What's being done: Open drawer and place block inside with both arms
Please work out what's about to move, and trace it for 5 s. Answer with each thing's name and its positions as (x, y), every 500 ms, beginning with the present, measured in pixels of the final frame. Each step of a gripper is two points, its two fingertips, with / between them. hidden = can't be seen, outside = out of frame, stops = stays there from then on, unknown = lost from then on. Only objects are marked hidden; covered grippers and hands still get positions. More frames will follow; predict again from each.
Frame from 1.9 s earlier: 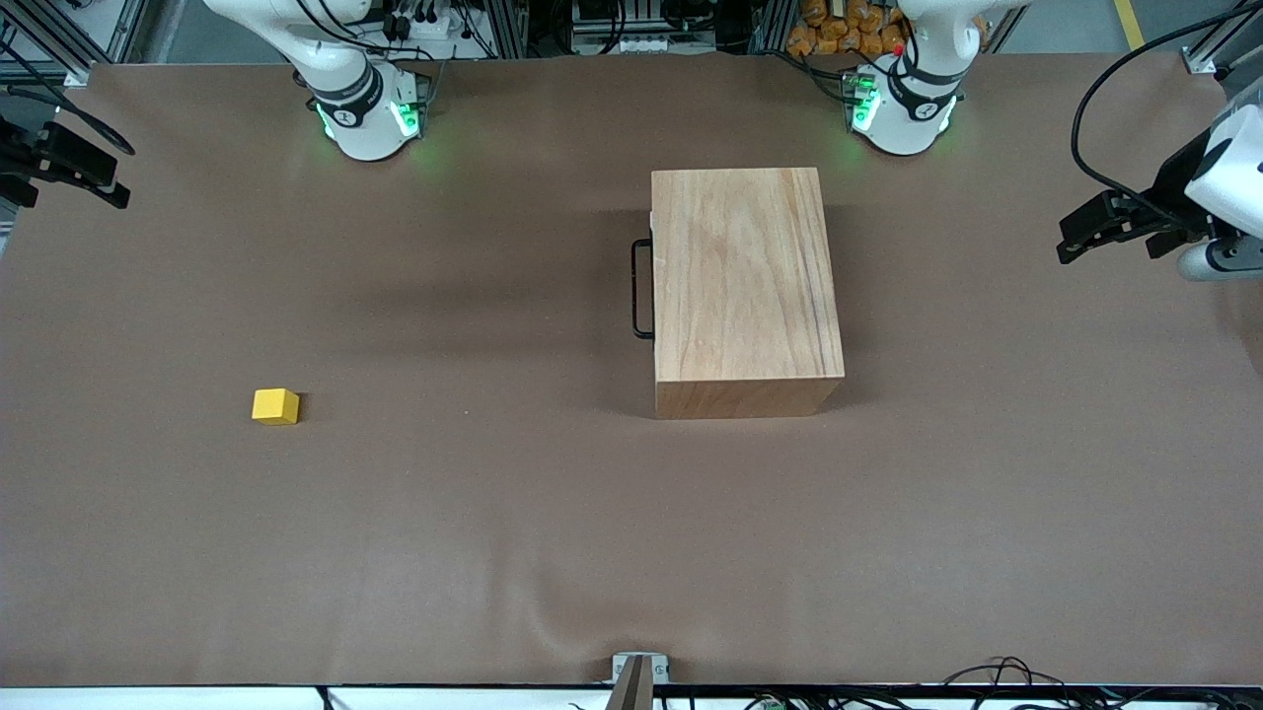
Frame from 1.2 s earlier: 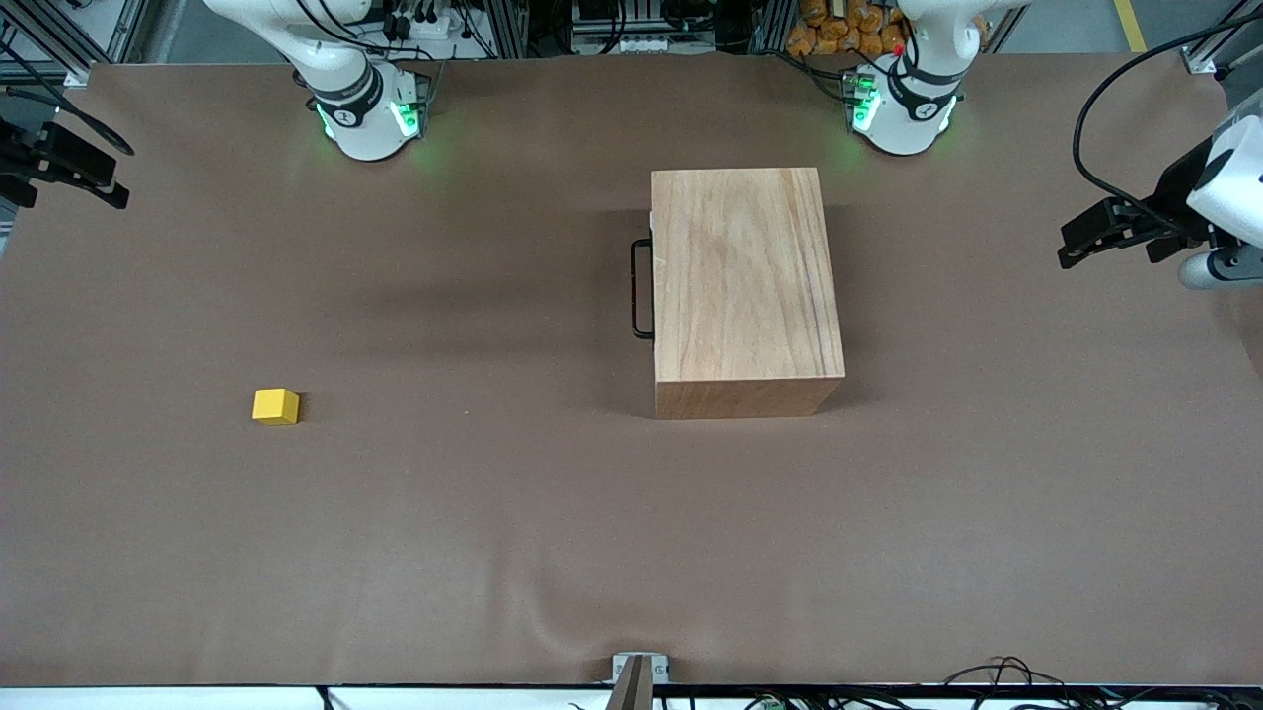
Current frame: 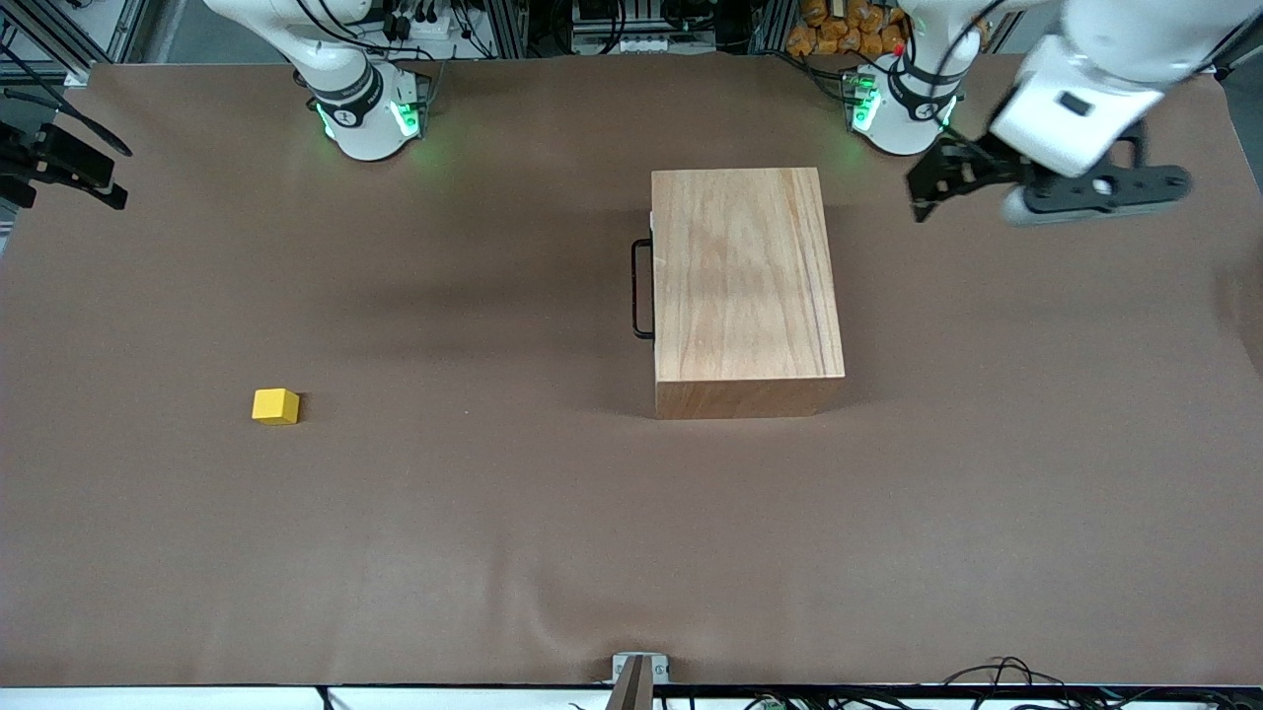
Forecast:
robot's left gripper: (918, 215)/(1002, 207) (738, 216)/(815, 201) (617, 227)/(682, 213) (581, 264)/(641, 255) (578, 286)/(634, 284) (582, 291)/(637, 291) (589, 297)/(641, 298) (593, 301)/(646, 300) (590, 304)/(643, 298) stops

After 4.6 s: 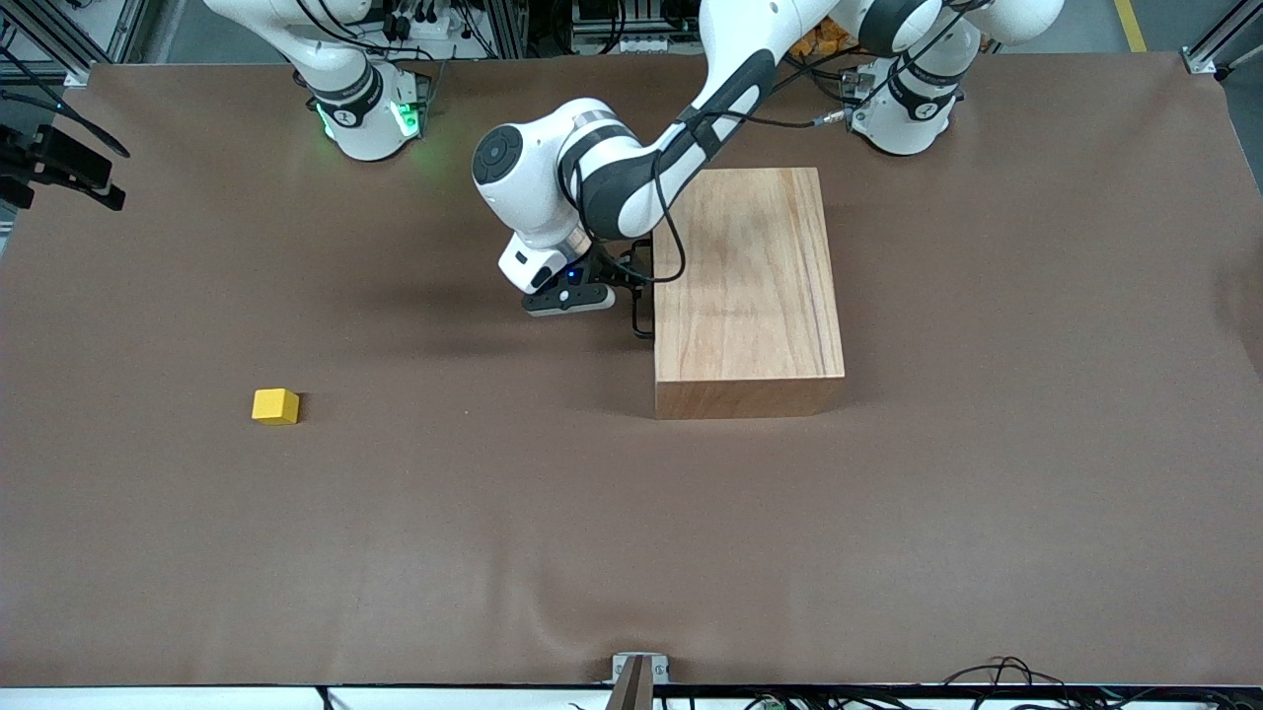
wooden drawer with black handle: (730, 292) (721, 292) (711, 292) (701, 292) (691, 292) (683, 292) (677, 292) (670, 292) (662, 292) stops
robot's left gripper: (583, 299)/(635, 292) (585, 299)/(635, 293) (570, 296)/(621, 292) (554, 293)/(605, 291) (541, 293)/(593, 292) (534, 291)/(586, 291) (526, 291)/(579, 292) (518, 287)/(572, 287) (511, 285)/(565, 285) (505, 284)/(559, 282) (490, 281)/(545, 280)

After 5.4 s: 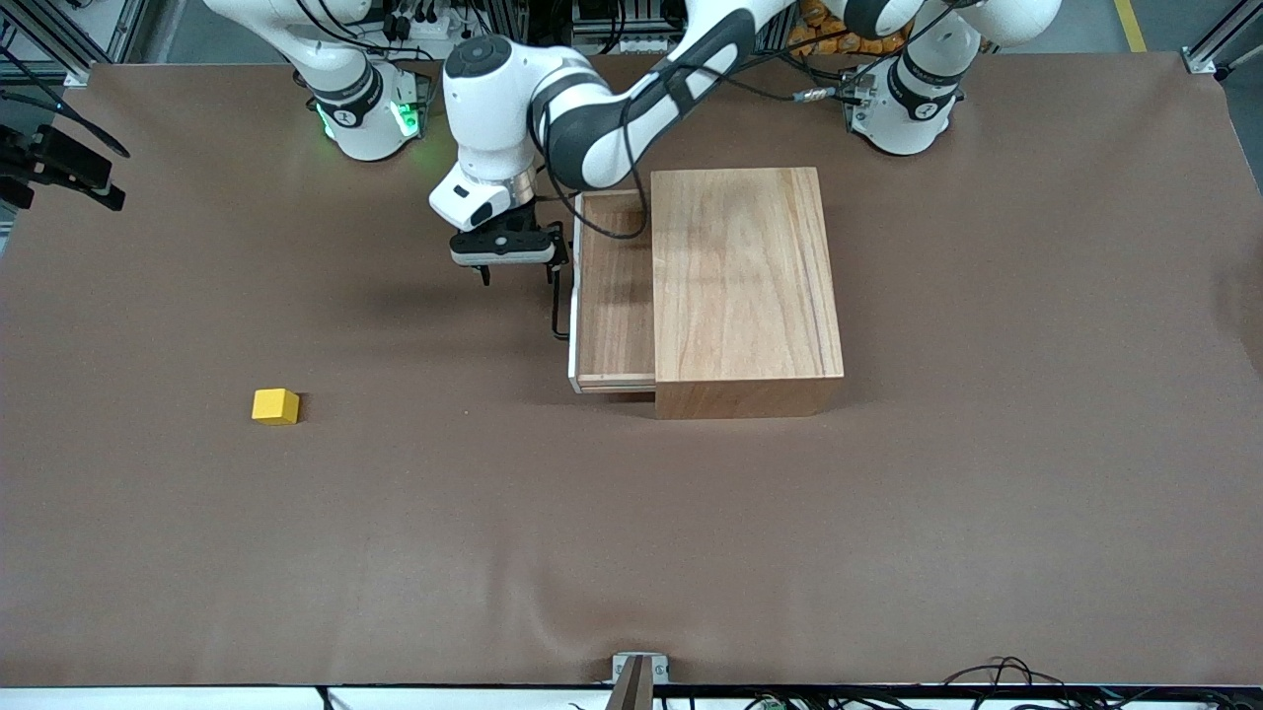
yellow block: (276, 406) (276, 406) (276, 406) (276, 406) (276, 406) (278, 406) (308, 396) (418, 367) (537, 301) (597, 279) (617, 288)
robot's left gripper: (486, 280)/(545, 278) (559, 269)/(631, 263) (754, 252)/(839, 251) (958, 253)/(1051, 259) (1095, 257)/(1183, 266) (1088, 263)/(1168, 265) (1067, 269)/(1144, 268) (1075, 254)/(1155, 251) (1028, 250)/(1112, 240) (1077, 240)/(1164, 237) (1097, 235)/(1183, 237)
robot's right gripper: (33, 201)/(119, 202) (57, 231)/(137, 233) (118, 321)/(185, 323) (200, 397)/(254, 395) (239, 411)/(289, 410) (257, 410)/(289, 409) (287, 399)/(314, 401) (402, 371)/(432, 382) (520, 298)/(553, 311) (583, 275)/(614, 287) (583, 279)/(628, 299)

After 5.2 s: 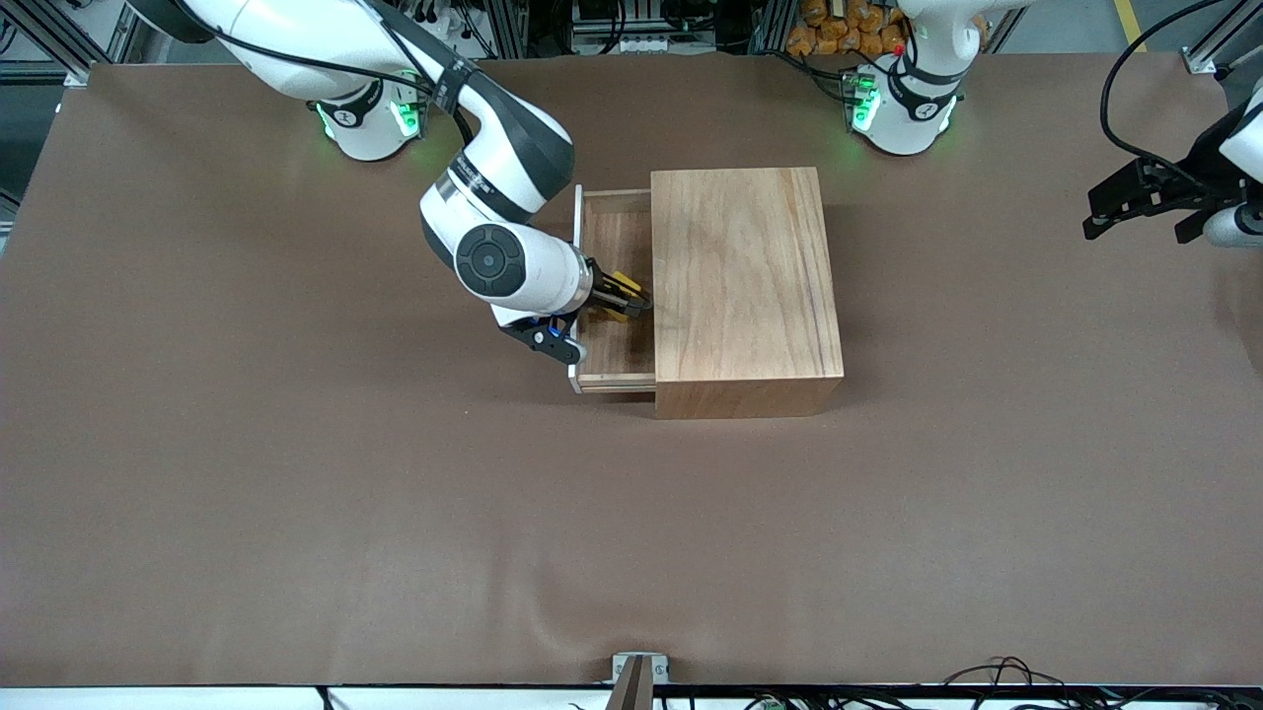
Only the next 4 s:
robot's right gripper: (578, 278)/(628, 301) (535, 288)/(589, 317) (391, 351)/(442, 382) (198, 343)/(261, 362) (63, 260)/(146, 271) (86, 234)/(165, 245) (81, 221)/(161, 231) stops

